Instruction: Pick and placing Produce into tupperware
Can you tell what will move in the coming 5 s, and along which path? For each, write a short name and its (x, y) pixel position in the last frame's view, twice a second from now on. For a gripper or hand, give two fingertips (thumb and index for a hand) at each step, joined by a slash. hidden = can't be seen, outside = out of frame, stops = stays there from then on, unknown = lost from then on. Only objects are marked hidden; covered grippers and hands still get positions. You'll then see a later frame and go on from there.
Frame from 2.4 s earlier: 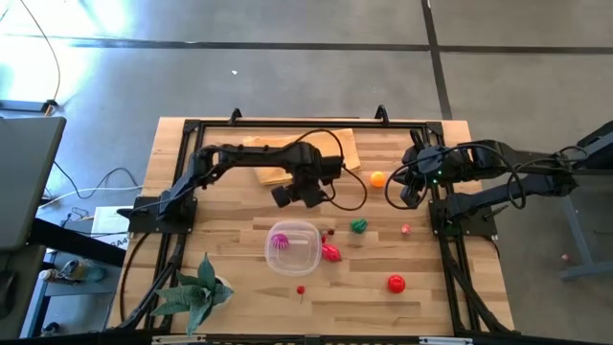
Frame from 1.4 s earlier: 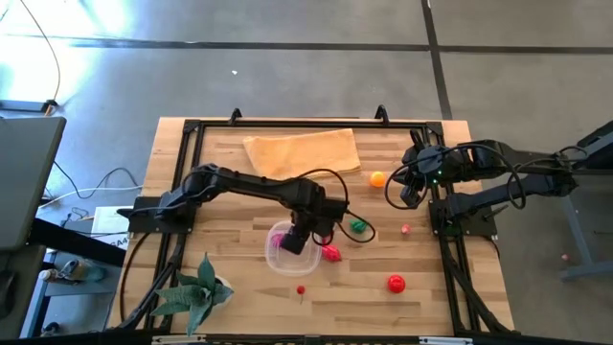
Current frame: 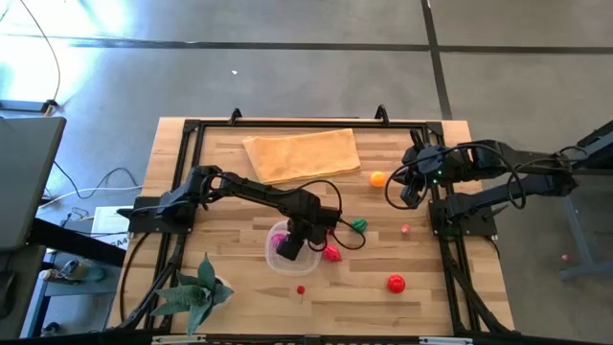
robot's left gripper: (300, 239)/(297, 245) (300, 239)/(296, 245) (296, 239)/(292, 247) (300, 237)/(295, 248) (310, 228)/(304, 240) (315, 276)/(300, 280) (301, 290)/(287, 289) (308, 292)/(294, 292) stops

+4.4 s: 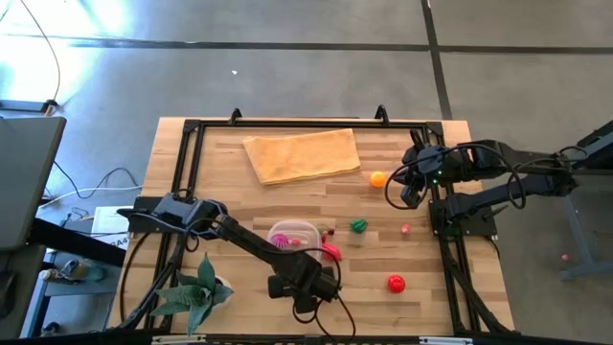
robot's left gripper: (310, 289)/(297, 291) (307, 291)/(294, 293) (309, 290)/(296, 292) (308, 290)/(297, 292) (306, 291)/(299, 292) (308, 292)/(301, 293) (314, 286)/(308, 287) (311, 241)/(307, 243) (310, 243)/(309, 244) (309, 228)/(309, 228) (317, 208)/(317, 208)

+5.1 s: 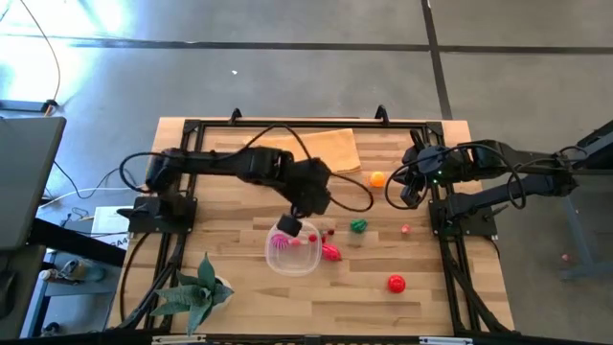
robot's left gripper: (322, 215)/(322, 215) (293, 215)/(293, 215) (256, 221)/(256, 221) (253, 216)/(252, 217) stops
robot's right gripper: (393, 179)/(394, 178) (393, 179)/(393, 178) (384, 175)/(385, 174) (364, 199)/(364, 195) (357, 245)/(354, 234) (334, 254)/(337, 243) (330, 260)/(334, 249) stops

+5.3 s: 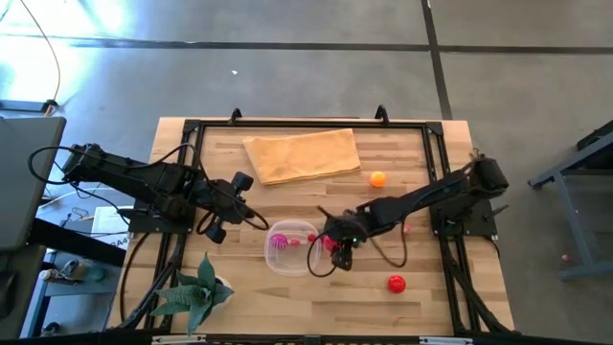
pink dragon fruit: (331, 244) (312, 248) (296, 256) (299, 254) (300, 252) stops
hand on the left: outside outside outside outside outside outside outside (531, 286)/(521, 291) (506, 269)/(502, 276) (503, 263)/(500, 269) (514, 269)/(509, 274)
robot's right gripper: (331, 255)/(334, 242) (302, 248)/(302, 235) (300, 268)/(297, 254) (302, 264)/(300, 250) (304, 263)/(302, 249) (305, 264)/(302, 249) (307, 256)/(304, 239) (323, 235)/(321, 218) (339, 236)/(339, 220) stops

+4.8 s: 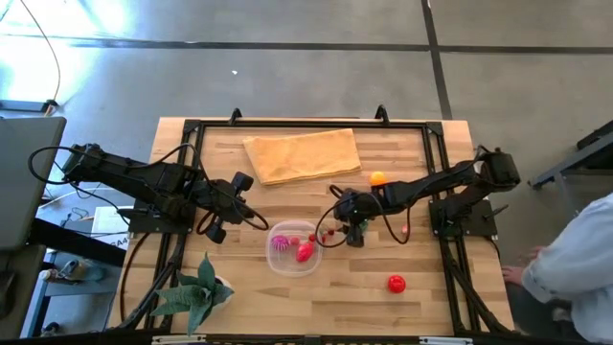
dark red berry: (330, 232) (330, 232) (330, 232) (330, 232) (330, 232) (332, 231) (325, 224) (308, 222) hidden hidden hidden
hand on the left: (504, 265)/(501, 270) (530, 273)/(521, 281) outside outside outside outside outside outside outside outside outside
robot's right gripper: (337, 231)/(336, 220) (335, 236)/(335, 225) (331, 238)/(331, 228) (330, 237)/(331, 228) (332, 236)/(332, 228) (330, 234)/(330, 229) (331, 227)/(331, 221) (308, 227)/(307, 221) (307, 246)/(306, 241) (306, 241)/(305, 235) (306, 240)/(305, 235)

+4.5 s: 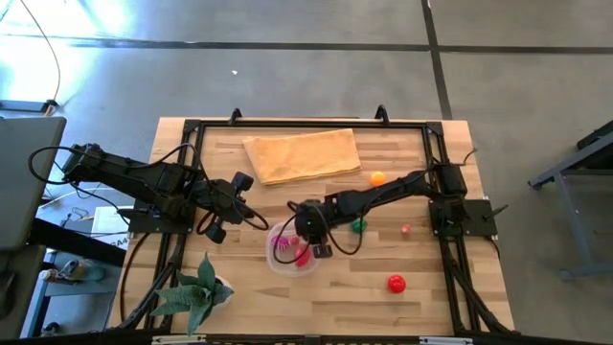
robot's right gripper: (306, 241)/(305, 235) (306, 240)/(305, 235) (308, 243)/(307, 238) (307, 244)/(305, 235) (311, 235)/(309, 224) (335, 230)/(333, 220) (338, 234)/(335, 224) (338, 230)/(337, 220) (335, 235)/(334, 226) (335, 238)/(332, 223) (330, 240)/(328, 225)

